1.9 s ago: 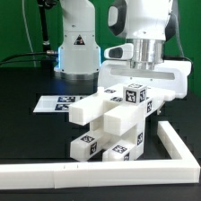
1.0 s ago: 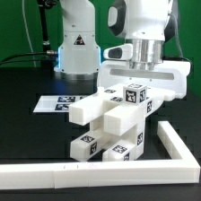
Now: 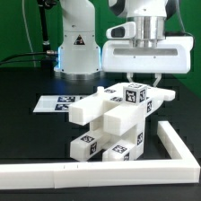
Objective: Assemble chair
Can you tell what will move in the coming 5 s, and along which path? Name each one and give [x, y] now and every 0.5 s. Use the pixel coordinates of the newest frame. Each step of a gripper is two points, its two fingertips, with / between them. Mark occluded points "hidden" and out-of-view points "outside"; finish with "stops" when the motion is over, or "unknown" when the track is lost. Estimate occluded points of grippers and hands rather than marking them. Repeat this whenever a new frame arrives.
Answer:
white cube nut with tags: hidden [138, 67] [126, 65] [115, 63] [110, 68] [106, 75] [103, 78] [100, 81] [100, 83] [98, 82] [97, 82]
robot gripper: [136, 92]/[151, 92] [130, 65]/[146, 64] [118, 63]/[135, 62] [106, 61]/[123, 60] [101, 66]/[118, 66] [97, 73]/[115, 73] [94, 76]/[111, 77] [92, 79]/[110, 80] [90, 81]/[109, 82] [86, 81]/[114, 82] [81, 80]/[120, 82]

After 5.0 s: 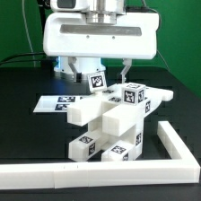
white cube nut with tags: [97, 82] [97, 82] [97, 82] [96, 82] [95, 82] [95, 84] [95, 85] [95, 85] [95, 85] [95, 85] [91, 86]
white chair assembly: [117, 120] [117, 120] [116, 120] [116, 120] [114, 120] [111, 120] stops
robot gripper: [81, 80]/[120, 82] [76, 75]/[113, 74] [78, 77]/[109, 76] [84, 80]/[106, 80] [86, 82]/[102, 85] [86, 82]/[97, 88] [90, 82]/[92, 90] [88, 83]/[99, 90] [85, 82]/[112, 84] [76, 86]/[112, 87] [82, 85]/[101, 88]

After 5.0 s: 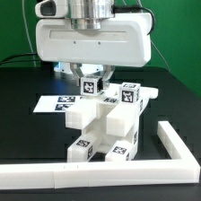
white cube nut with tags: [91, 86] [92, 86] [97, 86] [97, 86] [97, 86] [97, 86] [95, 86] [94, 86] [95, 86] stops
white chair assembly: [110, 121] [110, 120] [114, 120] stops
robot gripper: [82, 85]/[101, 88] [87, 85]/[102, 91] [93, 84]/[104, 92] [88, 84]/[110, 92] [82, 86]/[114, 89] [79, 87]/[114, 87] [85, 85]/[104, 89] [86, 85]/[103, 90] [83, 86]/[106, 90] [81, 87]/[110, 90] [78, 89]/[111, 89]

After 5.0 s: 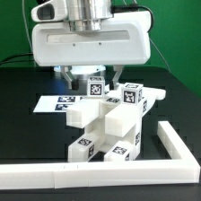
white cube nut with tags: [96, 87] [93, 87] [95, 87] [96, 88] [96, 88] [96, 88] [94, 88] [93, 88] [96, 89] [99, 90] [99, 90]
white chair assembly: [114, 120] [112, 120] [113, 120] [115, 120] [115, 120] [115, 120] [113, 120] [112, 120] [116, 121] [118, 121] [118, 121]
robot gripper: [78, 89]/[111, 89] [82, 87]/[102, 90] [89, 86]/[99, 93] [94, 86]/[102, 95] [88, 87]/[109, 94] [85, 88]/[109, 92] [83, 88]/[103, 91] [83, 88]/[98, 91] [92, 86]/[97, 94] [95, 86]/[102, 94] [88, 89]/[116, 92]

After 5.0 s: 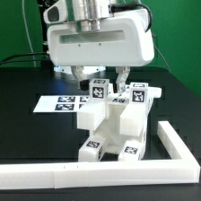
robot gripper: [88, 89]/[116, 92] [89, 89]/[108, 91] [92, 88]/[103, 93] [100, 86]/[99, 95] [105, 86]/[102, 95] [99, 87]/[114, 96] [94, 88]/[111, 94] [92, 88]/[108, 92] [98, 88]/[105, 95] [101, 88]/[97, 97] [108, 88]/[99, 96]

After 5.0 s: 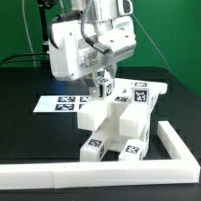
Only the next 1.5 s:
robot gripper: [108, 88]/[99, 96] [114, 87]/[97, 98] [118, 65]/[101, 74] [119, 47]/[105, 53]

